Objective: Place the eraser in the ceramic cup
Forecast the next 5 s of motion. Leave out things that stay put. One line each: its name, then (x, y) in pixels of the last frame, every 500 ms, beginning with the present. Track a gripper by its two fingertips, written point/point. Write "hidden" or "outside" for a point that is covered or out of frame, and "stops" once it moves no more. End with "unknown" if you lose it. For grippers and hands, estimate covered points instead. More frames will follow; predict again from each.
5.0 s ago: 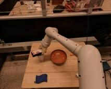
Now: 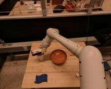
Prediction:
black and white eraser: (37, 52) (37, 51) (37, 51) (36, 50) (36, 50) (36, 49) (36, 48) (35, 47) (33, 47) (32, 50) (36, 52)
robot's right gripper: (41, 53)/(39, 51) (41, 53)/(40, 51) (41, 53)/(39, 51) (41, 53)/(39, 51) (40, 53)/(39, 51) (40, 51)/(40, 51) (40, 49)/(39, 48) (39, 48)/(39, 48) (35, 49)/(35, 49) (34, 53)/(34, 52) (38, 55)/(38, 54)

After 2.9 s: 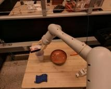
black and white eraser: (36, 48) (35, 48) (34, 47) (31, 50) (35, 52) (37, 51) (38, 50) (36, 49) (35, 49) (35, 49) (35, 50)
robot's right gripper: (40, 49)/(39, 48) (39, 48)/(39, 48) (36, 49)/(36, 48) (34, 52)/(33, 51) (38, 55)/(37, 54) (39, 54)/(39, 53) (40, 52)/(40, 51) (38, 51)/(38, 50) (37, 51)/(37, 50) (37, 51)/(37, 51) (37, 52)/(37, 52)

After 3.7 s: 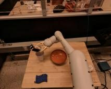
black and white eraser: (35, 48) (35, 49) (35, 49) (35, 50) (34, 50) (35, 51) (36, 51) (36, 51) (36, 53) (34, 59) (32, 64)
white cup: (40, 55) (40, 55) (40, 55) (40, 55) (40, 55) (40, 55) (40, 55) (40, 55) (40, 55) (38, 57) (36, 61)
robot's right gripper: (38, 51)/(37, 50) (37, 51)/(37, 51) (37, 52)/(37, 51) (37, 52)/(37, 52) (37, 53)/(36, 52) (37, 53)/(37, 53) (38, 53)/(37, 53) (40, 56)/(36, 50) (42, 57)/(36, 48) (41, 57)/(35, 47) (42, 57)/(36, 47)

